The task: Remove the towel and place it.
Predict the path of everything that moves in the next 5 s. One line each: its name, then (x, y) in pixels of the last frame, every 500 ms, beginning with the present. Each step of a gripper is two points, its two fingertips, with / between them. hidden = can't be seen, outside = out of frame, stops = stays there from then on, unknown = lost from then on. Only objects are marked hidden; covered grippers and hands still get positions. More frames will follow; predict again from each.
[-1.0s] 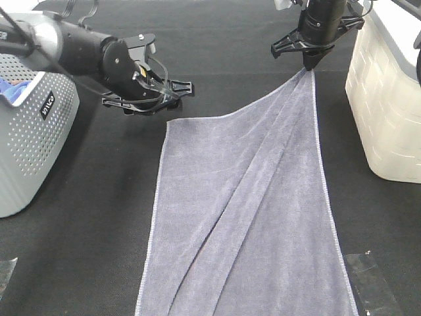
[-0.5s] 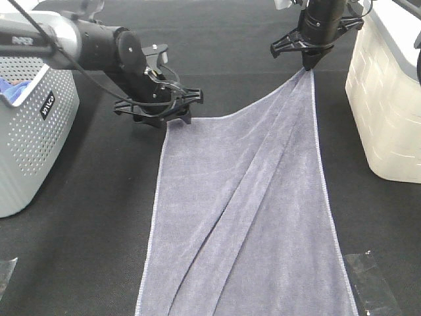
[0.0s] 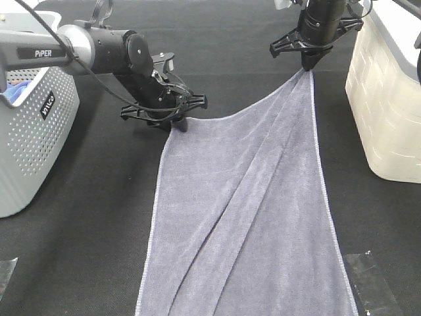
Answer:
grey towel: (249, 213) (244, 208) (229, 196) (220, 195) (222, 200) (222, 205) stops
left gripper: (182, 130)/(185, 129) (169, 115)/(173, 114) (161, 69)/(164, 67) (157, 56)/(159, 53) (161, 74)/(163, 71) (165, 84)/(166, 71) (162, 77)/(162, 56) (149, 32)/(154, 18) outside outside outside
right gripper: (305, 70)/(309, 70) (303, 66)/(307, 66) (292, 48)/(296, 48) (279, 51)/(282, 52) (280, 62)/(283, 63) (275, 61)/(281, 73) (278, 58)/(285, 76) (286, 44)/(313, 47) (294, 18)/(336, 15) outside outside

